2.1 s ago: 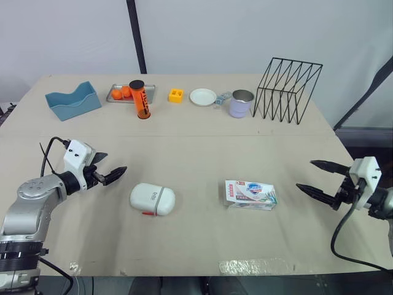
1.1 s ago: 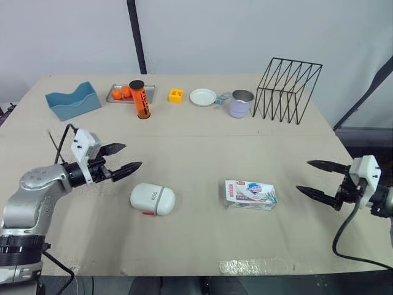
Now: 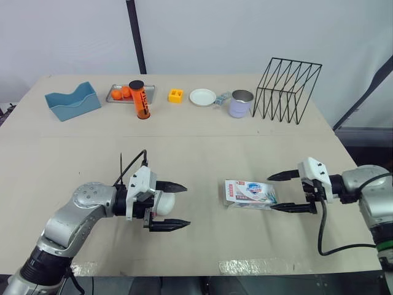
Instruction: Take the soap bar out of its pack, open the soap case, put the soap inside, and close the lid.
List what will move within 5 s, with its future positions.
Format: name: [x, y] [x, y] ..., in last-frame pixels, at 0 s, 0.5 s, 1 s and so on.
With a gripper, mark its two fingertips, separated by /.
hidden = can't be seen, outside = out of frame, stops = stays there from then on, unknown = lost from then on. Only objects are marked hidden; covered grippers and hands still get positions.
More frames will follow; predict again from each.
white printed soap carton: [251, 195] [251, 195] [251, 195] [251, 194] [251, 194] [253, 190] [256, 188] [280, 171] [304, 155] [321, 145] [312, 159]
left gripper: [187, 190]/[191, 223] [188, 190]/[192, 222] [189, 189]/[193, 222] [190, 189]/[194, 222] [190, 189]/[195, 222] [190, 189]/[195, 222] [190, 189]/[195, 222] [189, 187]/[194, 220] [188, 186]/[193, 217] stops
right gripper: [267, 179]/[270, 207] [265, 181]/[269, 209] [265, 183]/[268, 210] [268, 185]/[268, 207] [271, 186]/[268, 203] [274, 177]/[272, 195] [277, 172]/[276, 191] [299, 163]/[296, 177] [321, 154]/[316, 163] [337, 150]/[329, 156] [332, 164]/[316, 170]

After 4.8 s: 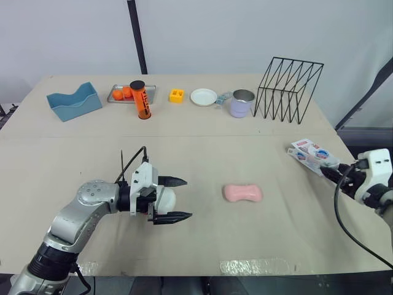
left gripper: [187, 183]/[192, 214] [188, 183]/[193, 215] [160, 170]/[163, 200] [155, 168]/[158, 198] [145, 171]/[147, 201] [138, 176]/[137, 206] [140, 180]/[136, 209] [144, 182]/[139, 210] [147, 186]/[141, 215] stops
right gripper: [330, 163]/[320, 167] [335, 167]/[309, 174] [334, 144]/[313, 159] [291, 144]/[279, 167] [250, 158]/[250, 188] [225, 174]/[233, 208] [225, 177]/[233, 212] [227, 178]/[234, 212] [227, 176]/[233, 210] [226, 176]/[233, 209] [225, 173]/[232, 207]

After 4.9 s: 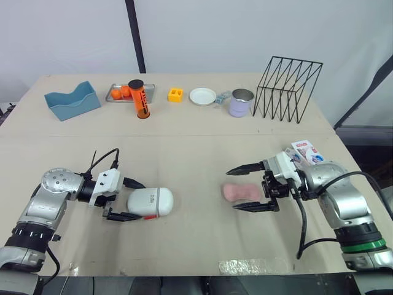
white soap case body with red strap: [144, 203] [144, 203] [144, 202] [146, 198] [168, 189] [176, 188] [178, 189] [180, 189] [180, 189] [181, 187] [180, 185]
white soap case lid: [166, 202] [166, 202] [166, 201] [168, 197] [191, 188] [199, 187] [201, 187] [202, 187] [206, 187] [237, 174] [257, 171]
left gripper: [146, 188]/[142, 217] [145, 189]/[142, 218] [144, 188]/[142, 216] [146, 184]/[145, 212] [167, 174]/[168, 204] [175, 174]/[177, 204] [177, 175]/[178, 205] [178, 176]/[179, 205] [178, 176]/[180, 205] [178, 173]/[179, 202] [177, 172]/[179, 201]
right gripper: [225, 173]/[232, 207] [226, 173]/[232, 206] [226, 173]/[232, 206] [223, 171]/[226, 201] [212, 181]/[206, 194] [202, 188]/[197, 187] [198, 191]/[193, 187] [198, 191]/[195, 188] [202, 190]/[199, 188] [234, 178]/[231, 176] [257, 172]/[253, 175]

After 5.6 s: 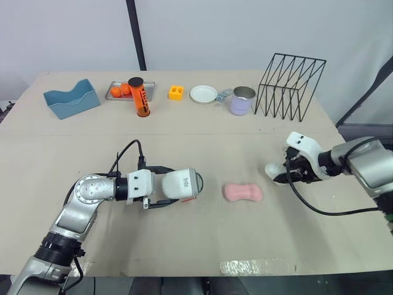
white soap case body with red strap: [180, 184] [180, 184] [179, 184] [176, 185] [172, 187] [161, 193] [155, 198] [160, 195] [164, 192] [162, 192] [152, 191]
grey slotted soap tray: [184, 185] [184, 186] [184, 186] [180, 186] [176, 187] [166, 194] [161, 199] [174, 197] [185, 197] [189, 198] [189, 199]
left gripper: [176, 171]/[179, 199] [176, 171]/[179, 199] [176, 171]/[179, 200] [172, 172]/[175, 201] [168, 173]/[171, 201] [159, 178]/[160, 208] [155, 184]/[152, 212] [161, 182]/[157, 209] [165, 180]/[161, 206] [163, 179]/[158, 206] [152, 179]/[147, 204]
right gripper: [279, 167]/[273, 179] [282, 163]/[274, 179] [281, 153]/[270, 172] [291, 170]/[282, 195] [300, 187]/[295, 218] [294, 188]/[292, 223] [287, 190]/[288, 227] [285, 191]/[286, 228] [283, 192]/[285, 229] [283, 192]/[285, 228] [281, 189]/[283, 224]

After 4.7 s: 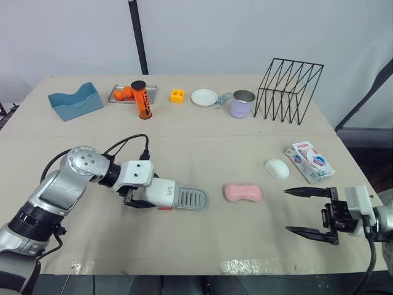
white soap case body with red strap: [160, 192] [146, 191] [144, 194] stops
left gripper: [161, 179]/[156, 206] [147, 178]/[142, 203] [145, 181]/[141, 207] [146, 180]/[141, 208] [150, 180]/[145, 210] [166, 183]/[163, 218] [176, 187]/[178, 222] [156, 182]/[160, 214] [137, 177]/[142, 207] stops
right gripper: [283, 191]/[285, 227] [279, 187]/[282, 222] [278, 188]/[280, 223] [275, 186]/[277, 220] [269, 182]/[271, 216] [249, 173]/[251, 204] [242, 176]/[244, 203] [240, 177]/[242, 204] [239, 179]/[240, 205] [237, 179]/[238, 205] [238, 182]/[237, 200]

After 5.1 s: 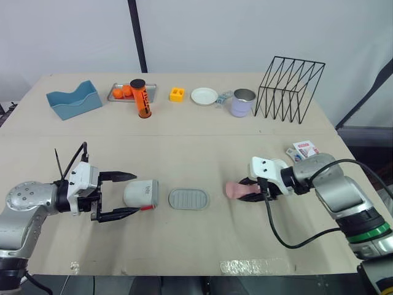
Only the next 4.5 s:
pink soap bar: [244, 190] [244, 190] [203, 193] [186, 194] stops
right gripper: [238, 183]/[236, 199] [238, 183]/[237, 199] [198, 185]/[197, 202] [182, 186]/[181, 205] [182, 186]/[181, 208] [182, 186]/[182, 211] [187, 182]/[187, 209] [195, 175]/[195, 204] [206, 180]/[207, 210] [216, 185]/[218, 217]

